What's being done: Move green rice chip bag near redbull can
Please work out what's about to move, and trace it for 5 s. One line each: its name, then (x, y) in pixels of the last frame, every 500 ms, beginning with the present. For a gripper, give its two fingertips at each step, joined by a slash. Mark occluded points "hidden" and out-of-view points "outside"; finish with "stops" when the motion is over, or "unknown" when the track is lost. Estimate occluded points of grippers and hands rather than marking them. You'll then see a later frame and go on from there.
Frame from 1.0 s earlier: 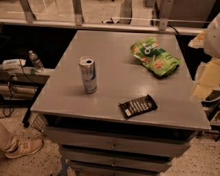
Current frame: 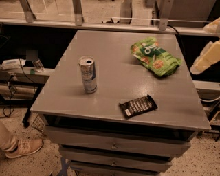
green rice chip bag: (156, 57) (156, 57) (156, 57) (156, 57) (156, 57) (153, 57) (149, 56) (146, 52) (135, 52) (125, 55) (114, 58)
robot gripper with yellow fingers: (192, 71)/(204, 29) (180, 63)/(198, 30) (164, 61)/(185, 37) (154, 62)/(175, 41) (150, 62)/(167, 45) (150, 60)/(157, 52) (148, 57)/(152, 54) (146, 53)/(149, 50) (136, 53)/(139, 50) (125, 56)/(128, 53) (114, 59)/(117, 56)

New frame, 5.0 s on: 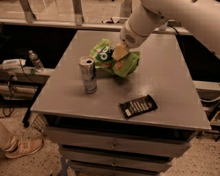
green rice chip bag: (114, 58) (108, 60) (102, 62) (101, 64) (102, 65) (103, 65) (106, 65) (106, 65) (105, 65) (104, 67) (104, 67)
robot gripper with yellow fingers: (114, 59)/(117, 56) (109, 60)/(111, 57) (103, 61)/(106, 58) (103, 64)/(105, 60) (104, 65)/(106, 62) (106, 65)/(108, 62) (108, 65)/(110, 62) (108, 66)/(110, 62) (108, 66)/(110, 62) (106, 72)/(111, 56) (105, 76)/(113, 49)

